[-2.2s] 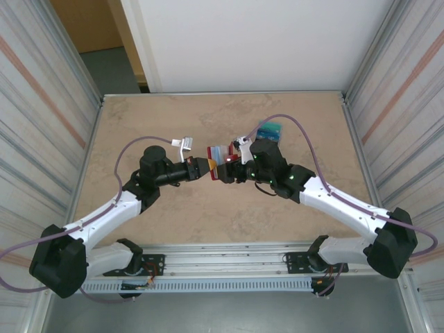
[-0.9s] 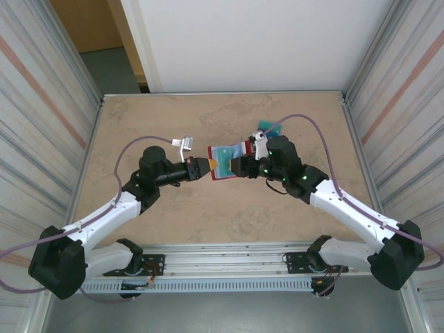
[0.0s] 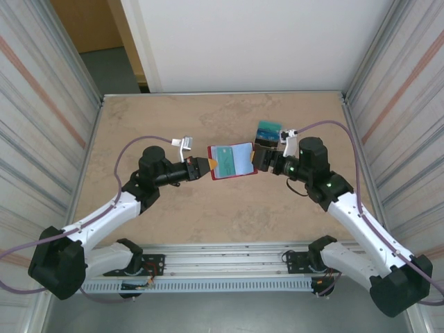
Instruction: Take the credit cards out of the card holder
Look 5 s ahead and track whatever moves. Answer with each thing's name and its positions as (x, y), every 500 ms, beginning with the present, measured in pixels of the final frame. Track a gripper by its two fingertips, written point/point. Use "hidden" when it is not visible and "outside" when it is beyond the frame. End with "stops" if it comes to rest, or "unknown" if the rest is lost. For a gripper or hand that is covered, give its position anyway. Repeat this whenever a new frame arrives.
red card holder: (232, 161) (232, 161) (230, 160) (230, 162) (235, 173) (239, 185) (233, 185) (227, 186) stops
teal credit card: (225, 162) (225, 162) (225, 160) (225, 162) (229, 173) (233, 185) (227, 185) (221, 186) stops
robot's left gripper: (216, 162)/(216, 162) (216, 162)/(216, 162) (216, 161)/(216, 160) (216, 162)/(216, 162) (225, 175)/(225, 175) (227, 183)/(227, 183) (219, 183)/(219, 183) (210, 184)/(214, 182) (196, 178)/(208, 177) (184, 188)/(207, 188) (187, 189)/(209, 189)
robot's right gripper: (251, 153)/(263, 153) (243, 159)/(255, 161) (248, 160)/(250, 161) (251, 163)/(262, 166) (256, 164)/(267, 166) (244, 177)/(249, 177) (233, 183)/(237, 183) (230, 187)/(233, 187) (229, 186)/(232, 186) (226, 181)/(229, 182) (225, 181)/(228, 182)

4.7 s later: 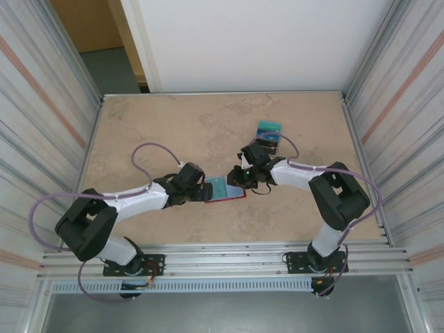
robot's left gripper: (185, 188)/(208, 188) (187, 189)/(209, 189) (187, 189)/(210, 189) (187, 189)/(209, 189) (187, 189)/(209, 189) (187, 189)/(210, 189) (187, 189)/(210, 189) (186, 189)/(209, 189) (185, 189)/(208, 189) (183, 187)/(206, 187) (187, 177)/(208, 179)
robot's right gripper: (226, 181)/(230, 182) (223, 183)/(227, 184) (221, 183)/(225, 185) (220, 185)/(224, 186) (219, 185)/(223, 186) (218, 183)/(221, 184) (219, 181)/(220, 182) (220, 182)/(221, 182) (224, 184)/(224, 184) (221, 187)/(221, 187) (225, 185)/(227, 186)

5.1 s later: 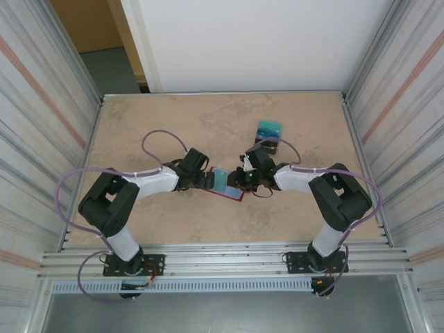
robot's right gripper: (226, 182)/(229, 183) (223, 177)/(228, 179) (222, 179)/(227, 181) (220, 178)/(225, 180) (220, 177)/(223, 179) (220, 177)/(222, 178) (222, 174)/(223, 176) (225, 175)/(226, 176) (228, 178)/(229, 178) stops

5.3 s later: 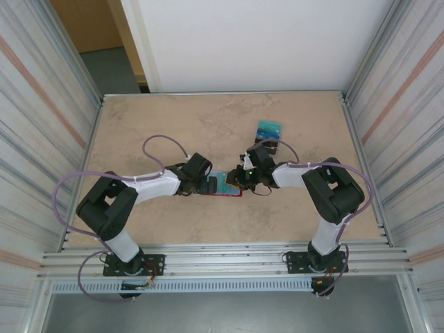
teal credit card: (221, 182) (223, 182) (231, 181) (245, 161) (258, 140) (266, 130) (267, 127) stops
robot's left gripper: (189, 183)/(211, 184) (189, 183)/(211, 184) (188, 183)/(210, 183) (185, 182)/(208, 183) (182, 169)/(206, 170) (172, 169)/(197, 170) (168, 172)/(193, 172) stops
robot's right gripper: (225, 180)/(228, 182) (224, 180)/(225, 180) (231, 178)/(231, 178) (239, 162)/(240, 162) (261, 137)/(261, 137) (267, 114)/(267, 114) (271, 118)/(271, 117) (271, 122)/(271, 121) (273, 125)/(273, 125) stops

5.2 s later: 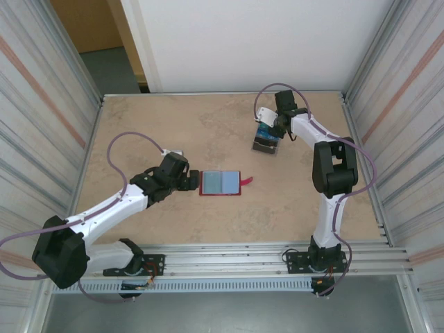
teal credit card: (268, 126) (269, 126) (271, 126) (271, 126) (271, 126) (271, 126) (270, 126) (261, 128) (247, 133) (243, 135) (244, 136)
clear tray of cards: (267, 137) (268, 137) (268, 137) (268, 137) (268, 137) (268, 137) (266, 137) (258, 140) (246, 144) (241, 147) (242, 147)
robot's left gripper: (168, 174)/(193, 174) (168, 174)/(193, 174) (169, 174)/(194, 174) (169, 173)/(194, 172) (169, 173)/(194, 172) (169, 173)/(194, 173) (169, 173)/(194, 173) (169, 173)/(194, 173) (170, 173)/(194, 173) (169, 175)/(194, 174) (158, 178)/(182, 173)
robot's right gripper: (273, 126)/(275, 123) (274, 118)/(278, 112) (290, 103)/(296, 103) (283, 140)/(288, 143) (279, 137)/(284, 140) (279, 135)/(282, 137) (279, 135)/(280, 136) (270, 137)/(271, 138) (256, 143)/(258, 143) (254, 145)/(259, 147) (243, 152)/(251, 153)

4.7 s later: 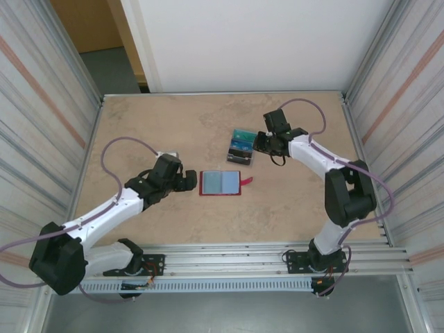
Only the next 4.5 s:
red card holder: (221, 183) (221, 183) (221, 183) (220, 184) (221, 189) (227, 191) stops
robot's left gripper: (166, 176)/(191, 174) (151, 182)/(174, 175) (147, 186)/(170, 178) (147, 187)/(170, 178) (150, 187)/(172, 179) (151, 186)/(174, 178) stops
robot's right gripper: (256, 143)/(262, 145) (228, 166)/(237, 165) (203, 181)/(216, 178) (202, 182)/(214, 180) (207, 188)/(214, 187) (212, 190)/(220, 188) (218, 184)/(226, 182) (214, 189)/(224, 186) (211, 194)/(222, 191) (213, 193)/(220, 192)

